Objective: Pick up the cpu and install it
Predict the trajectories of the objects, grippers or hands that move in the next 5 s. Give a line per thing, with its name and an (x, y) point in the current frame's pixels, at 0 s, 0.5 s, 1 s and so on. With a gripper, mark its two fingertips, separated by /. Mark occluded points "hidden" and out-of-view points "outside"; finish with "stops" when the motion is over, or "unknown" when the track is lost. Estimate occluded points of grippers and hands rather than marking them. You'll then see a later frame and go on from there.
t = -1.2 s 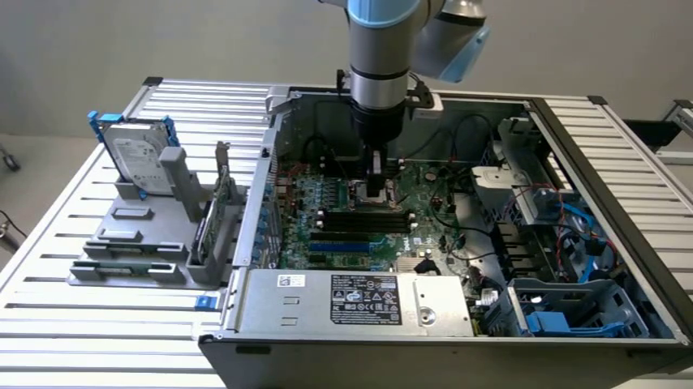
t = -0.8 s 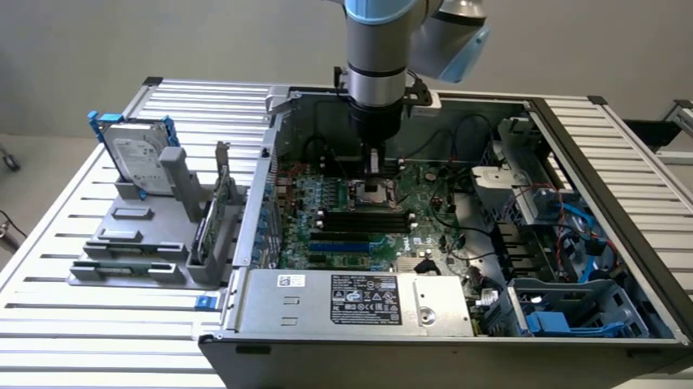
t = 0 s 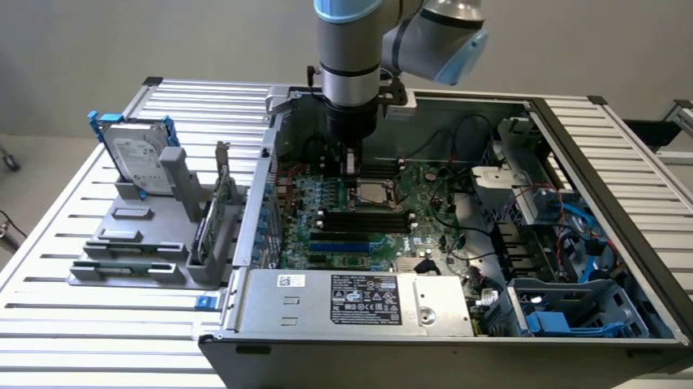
gripper: (352, 186)/(352, 186) (351, 185)/(351, 185) (351, 185)/(351, 185) (351, 185)/(351, 185) (351, 185)/(351, 184) (362, 177)/(362, 177) (375, 173)/(375, 173) (390, 170)/(390, 170) (405, 167)/(405, 166) (419, 164)/(419, 164) (432, 164)/(431, 164)

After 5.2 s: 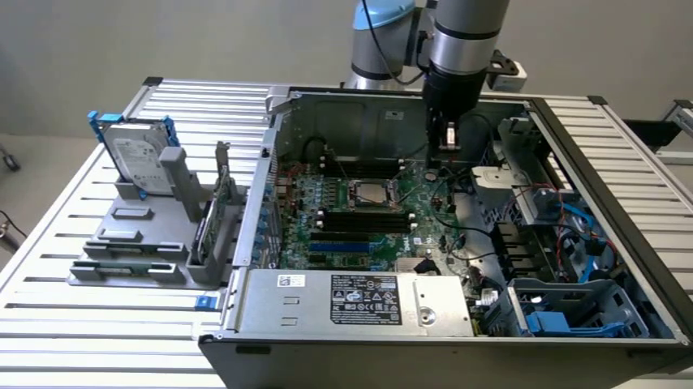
metal CPU socket load plate: (405, 185) (405, 184) (404, 184) (404, 184) (400, 182) (396, 180) (392, 180) (385, 181) (375, 189) stops
gripper: (433, 166)/(433, 165) (433, 170)/(433, 170) (432, 174)/(432, 174) (425, 174)/(425, 174) (418, 175)/(418, 175) (411, 176)/(411, 176) (405, 177)/(405, 177) (398, 178)/(398, 178) (389, 179)/(389, 178) (378, 179)/(378, 179) (368, 180)/(368, 180)

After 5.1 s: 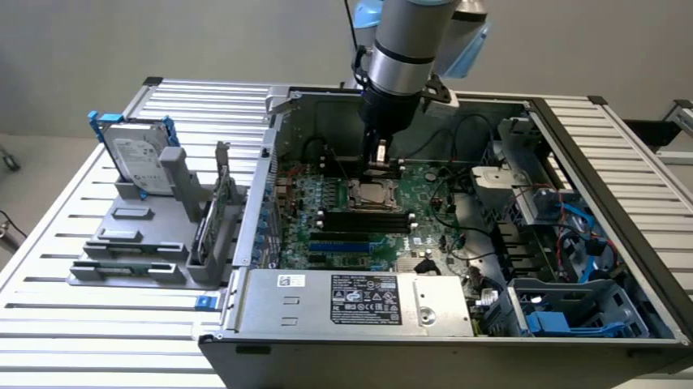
gripper: (366, 180)/(366, 180) (357, 180)/(357, 180) (349, 179)/(349, 179) (345, 179)/(345, 178) (338, 178)/(339, 178) (336, 178)/(336, 177) (336, 178)/(336, 177) (336, 177)/(336, 177) (334, 177)/(334, 177) (333, 174)/(333, 173) (333, 171)/(333, 170)

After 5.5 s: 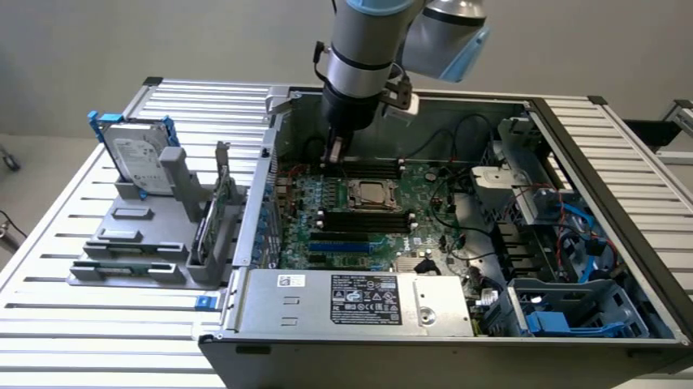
gripper: (333, 169)/(333, 169) (333, 169)/(333, 168) (331, 168)/(331, 168) (328, 167)/(328, 167) (326, 166)/(326, 165) (325, 164)/(325, 163) (324, 161)/(324, 161) (325, 157)/(325, 156) (327, 154)/(327, 154) (329, 154)/(329, 154) (332, 154)/(332, 153)

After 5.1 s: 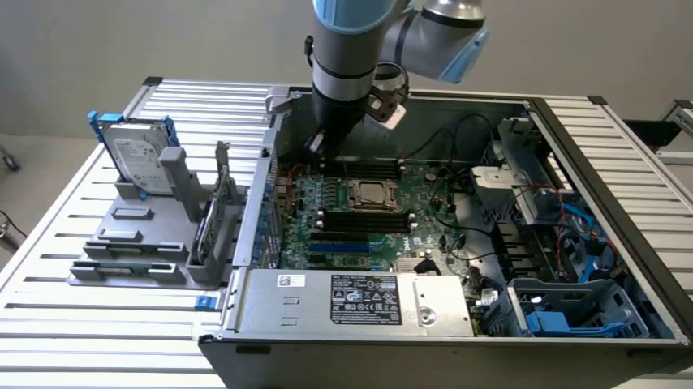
thin metal socket lever: (345, 169) (351, 169) (356, 169) (361, 169) stops
gripper: (333, 154)/(333, 153) (338, 154)/(338, 153) (344, 154)/(345, 153) (349, 155)/(349, 155) (349, 157)/(349, 157) (349, 161)/(349, 161) (350, 164)/(350, 164) (351, 168)/(351, 168) stops

